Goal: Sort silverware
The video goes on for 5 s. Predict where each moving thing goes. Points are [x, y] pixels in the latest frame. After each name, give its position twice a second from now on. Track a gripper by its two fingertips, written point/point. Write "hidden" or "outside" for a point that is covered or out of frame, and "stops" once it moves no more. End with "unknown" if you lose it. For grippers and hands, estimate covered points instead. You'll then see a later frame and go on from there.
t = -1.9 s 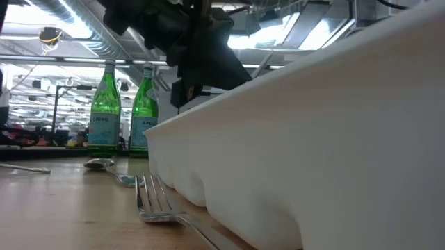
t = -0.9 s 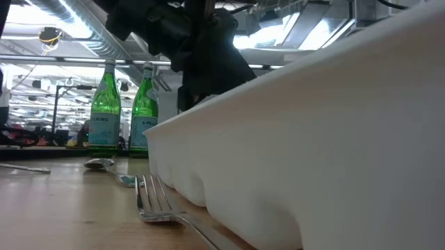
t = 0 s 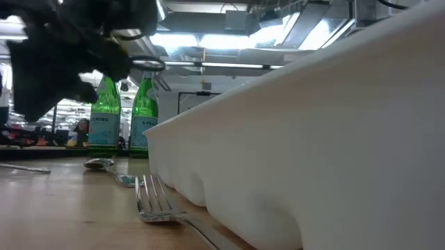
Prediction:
silver fork: [13, 167] [13, 167] [15, 166] [27, 164] [45, 151] [103, 109] [151, 74] [163, 65] [183, 63] [208, 62] [226, 51]
robot's left gripper: [31, 120]/[24, 114] outside outside outside [6, 155]/[6, 155] [44, 121]/[44, 121] [142, 65]/[142, 65] [164, 58]/[164, 58] [186, 60]/[186, 60] [220, 59]/[221, 59] [231, 53]/[231, 53]
robot's right gripper: [367, 54]/[357, 66] [367, 54]/[357, 66] [367, 54]/[357, 66] [367, 54]/[357, 66] [367, 54]/[357, 66] [367, 54]/[357, 66] [367, 54]/[357, 66] [367, 54]/[357, 66] [368, 8]/[356, 22] [344, 33]/[340, 46] [323, 32]/[320, 44]

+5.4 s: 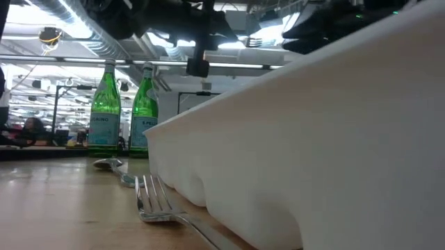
silver fork: [234, 39] [234, 39] [234, 39] [235, 40] [236, 40] [243, 40] [259, 32] hidden hidden hidden hidden
robot's left gripper: [237, 38]/[237, 38] [237, 37]/[237, 37] [238, 36]/[238, 35] [238, 35]/[238, 35] [239, 34]/[240, 30] [247, 39]/[252, 26] [253, 53]/[260, 39] [215, 53]/[222, 38] [160, 35]/[165, 20] [151, 41]/[155, 27] [149, 43]/[153, 30]
robot's right gripper: [284, 29]/[284, 40] [257, 20]/[257, 31] [250, 32]/[252, 42] [251, 39]/[251, 40] [251, 38]/[251, 39] [255, 29]/[254, 29] [265, 27]/[265, 27] [285, 63]/[285, 63] [298, 106]/[298, 106] [288, 137]/[288, 137] [288, 138]/[286, 140]

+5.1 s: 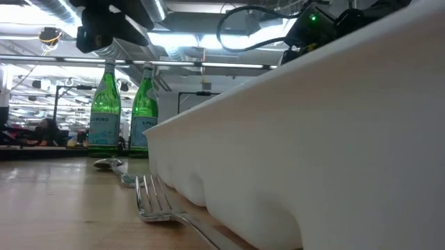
silver spoon: [118, 172] [118, 172] [118, 172] [118, 172] [119, 172] [120, 171] [120, 169] [123, 155] [141, 120] [179, 67] [183, 64]
robot's left gripper: [147, 43]/[152, 29] [60, 24]/[76, 7] [87, 101]/[108, 92] [117, 153]/[136, 146] [109, 169]/[129, 164] [109, 170]/[122, 167] [124, 165]/[125, 165] [133, 150]/[133, 150] [154, 113]/[154, 113] [199, 44]/[199, 44] [195, 47]/[195, 47]
robot's right gripper: [287, 137]/[284, 139] [278, 115]/[274, 121] [260, 73]/[257, 82] [255, 65]/[252, 74] [255, 65]/[252, 74] [255, 65]/[252, 74] [255, 65]/[252, 74] [252, 68]/[251, 77] [247, 71]/[252, 82] [213, 29]/[216, 41] [211, 25]/[217, 40]

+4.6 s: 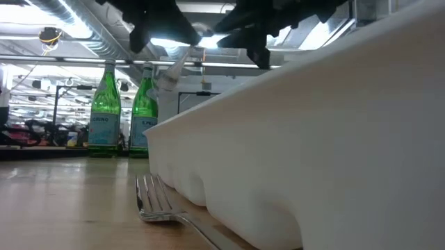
silver spoon: [184, 58] [183, 65] [176, 66] [170, 57] [173, 46] [179, 39] [187, 32] [189, 31] [190, 28] [189, 18] [243, 21]
robot's left gripper: [199, 41]/[199, 41] [194, 49]/[194, 49] [185, 58]/[185, 58] [177, 50]/[177, 50] [183, 36]/[183, 36] [192, 28]/[192, 28] [194, 30]/[194, 30] [195, 29]/[194, 32] [194, 22]/[194, 30] [188, 12]/[188, 19] [154, 2]/[156, 6]
robot's right gripper: [213, 22]/[215, 36] [211, 29]/[217, 43] [203, 15]/[207, 25] [202, 9]/[205, 19] [202, 8]/[205, 18] [201, 4]/[205, 14] [204, 14]/[204, 14] [205, 17]/[205, 17] [206, 19]/[206, 19] [206, 17]/[206, 17] outside

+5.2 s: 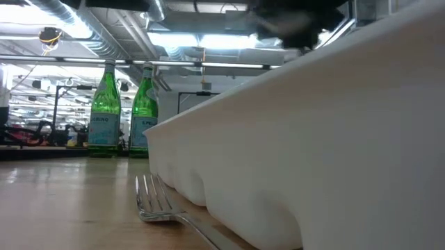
silver fork: [182, 219] [182, 219] [182, 219] [182, 219] [182, 219] [182, 219] [182, 219] [182, 219] [182, 219] [185, 217] [120, 128]
robot's left gripper: [147, 3]/[149, 5] [144, 18]/[146, 20] [146, 25]/[149, 26] [146, 41]/[148, 38] [159, 23]/[159, 14] [194, 16]/outside [139, 47]/outside [148, 141]/[91, 132] [163, 167]/[119, 170] [155, 188]/[113, 196] [110, 187]/[67, 194]
robot's right gripper: [277, 14]/[277, 14] [360, 90]/[360, 91] [358, 127]/[358, 127] [346, 127]/[340, 132] [359, 120]/[346, 132] [350, 55]/[335, 71] [340, 31]/[325, 49] [336, 33]/[323, 50] stops

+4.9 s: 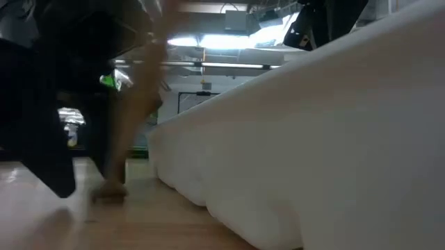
silver fork: [136, 108] [58, 211] [58, 211] [58, 211] [58, 211] [64, 214] [84, 219] [139, 118] [188, 52] [238, 50] [259, 55]
robot's left gripper: [122, 187]/[79, 193] [112, 157]/[72, 159] [131, 82]/[77, 69] [125, 141]/[62, 146] [122, 195]/[57, 210] [70, 216]/[39, 222] [70, 215]/[67, 215] [78, 160]/[77, 160] [112, 64]/[111, 63] [188, 80]/[187, 80] [235, 67]/[235, 67]
robot's right gripper: [337, 33]/[323, 50] [337, 33]/[323, 50] [336, 33]/[323, 50] [334, 32]/[321, 49] [326, 28]/[314, 46] [325, 27]/[312, 45] [325, 27]/[312, 45] [323, 26]/[311, 45] [304, 1]/[293, 25] outside outside/[265, 23]

